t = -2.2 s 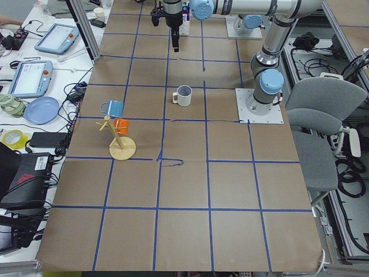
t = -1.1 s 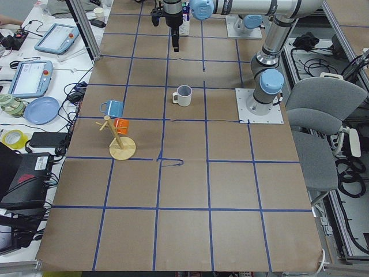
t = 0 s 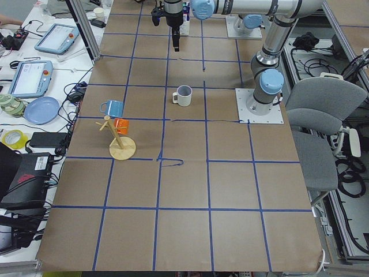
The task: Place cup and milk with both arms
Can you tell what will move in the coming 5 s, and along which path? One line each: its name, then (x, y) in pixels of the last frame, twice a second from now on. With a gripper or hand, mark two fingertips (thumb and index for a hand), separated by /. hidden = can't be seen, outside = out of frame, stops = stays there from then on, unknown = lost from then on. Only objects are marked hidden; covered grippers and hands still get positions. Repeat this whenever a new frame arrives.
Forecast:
white mug: (183, 96) (183, 96) (183, 96) (183, 96) (183, 96) (183, 96) (183, 96) (182, 96) (181, 95) (177, 91) (165, 77)
robot's left gripper: (177, 52)/(177, 40) (178, 52)/(178, 40) (178, 52)/(178, 40) (180, 71)/(179, 61) (179, 89)/(176, 77) (184, 96)/(182, 84) (184, 100)/(185, 87) (185, 106)/(185, 94) (185, 103)/(185, 97) (180, 98)/(180, 97) (167, 81)/(167, 81)
robot's right gripper: outside outside outside outside outside outside outside (185, 3)/outside (187, 6)/outside (185, 8)/(186, 2) (184, 10)/(185, 5)

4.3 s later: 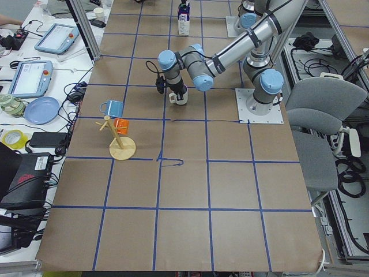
white mug: (180, 95) (169, 81) (158, 67) (149, 55) stops
blue and white milk carton: (184, 19) (184, 17) (183, 16) (183, 14) hidden hidden hidden hidden (150, 36) stops
robot's left gripper: (183, 99)/(183, 99) (172, 88)/(171, 87) (158, 68)/(158, 68) (153, 56)/(152, 56) (152, 55)/(152, 54) (154, 55)/(154, 55) (156, 56)/(149, 48) (152, 56)/(146, 46) (154, 54)/(149, 43) (159, 56)/(155, 44) (168, 57)/(166, 45)
robot's right gripper: (186, 7)/(187, 0) (184, 10)/(185, 5) (184, 10)/(185, 6) (182, 6)/(183, 3) (177, 1)/outside (170, 2)/outside (159, 5)/(159, 2) (151, 18)/(152, 15) (150, 26)/(151, 23) stops

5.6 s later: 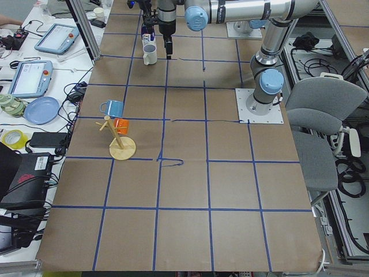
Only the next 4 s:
human hand: outside outside outside (23, 9)/(27, 12) outside outside outside outside (8, 18)/(13, 17)
robot's left gripper: (169, 59)/(167, 48) (169, 58)/(166, 48) (170, 55)/(168, 43) (171, 54)/(168, 42) (171, 54)/(169, 42) (171, 54)/(169, 42) (171, 54)/(169, 42) (172, 54)/(171, 42) (174, 53)/(173, 41)
robot's right gripper: (150, 30)/(152, 22) (154, 9)/(155, 0) outside outside stops

